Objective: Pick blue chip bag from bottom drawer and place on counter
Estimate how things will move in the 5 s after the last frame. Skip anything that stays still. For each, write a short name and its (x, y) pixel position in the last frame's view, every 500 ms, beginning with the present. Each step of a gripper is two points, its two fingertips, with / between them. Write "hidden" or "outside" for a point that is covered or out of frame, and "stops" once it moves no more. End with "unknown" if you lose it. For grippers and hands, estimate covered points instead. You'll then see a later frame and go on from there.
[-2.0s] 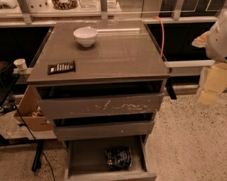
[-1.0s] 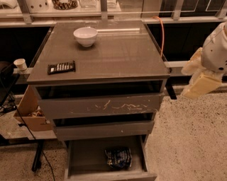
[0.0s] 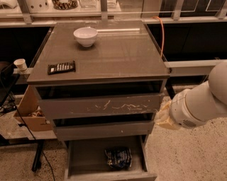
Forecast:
robot gripper with yellow padded fingers: (155, 117)/(155, 122) (152, 125)/(151, 130) (140, 142)/(140, 147) (128, 154)/(128, 158) (128, 155)/(128, 159) (124, 156)/(124, 161) (121, 158)/(120, 162) (120, 158)/(120, 162) (121, 158)/(121, 162) (122, 157)/(122, 161) (121, 156)/(121, 159)

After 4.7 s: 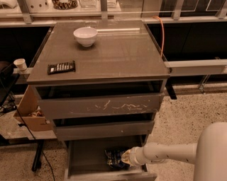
robot gripper with yellow padded fingers: (122, 157)/(122, 160) (120, 155)/(120, 159) (119, 154)/(120, 158) (119, 154)/(119, 157) (119, 152)/(119, 159) (122, 145)/(119, 167) (122, 144)/(119, 168) (121, 146)/(119, 168) (121, 149)/(119, 168) (121, 151)/(120, 165) (122, 153)/(121, 163)

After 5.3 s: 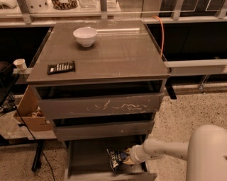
blue chip bag: (120, 159) (121, 160) (121, 160) (118, 158) (113, 150) (110, 141) (111, 139) (111, 128) (111, 118) (110, 109) (109, 99)
robot gripper with yellow padded fingers: (124, 152)/(123, 162) (125, 152)/(125, 163) (126, 152)/(125, 163) (123, 150)/(122, 161) (118, 140)/(118, 151) (115, 130)/(115, 142) (116, 127)/(116, 139) (117, 117)/(117, 129) (116, 108)/(116, 120) (114, 100)/(114, 111) (113, 91)/(113, 102)

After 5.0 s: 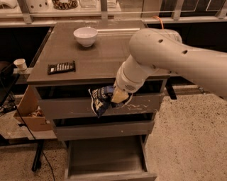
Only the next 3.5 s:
blue chip bag: (109, 99) (108, 79) (107, 59) (107, 55) (106, 56) stops
robot gripper with yellow padded fingers: (113, 91)/(113, 102) (112, 72)/(112, 82) (111, 53)/(111, 63) (111, 50)/(110, 58) (110, 51)/(109, 59) (109, 53)/(108, 61) (109, 53)/(108, 62) (109, 51)/(108, 64)

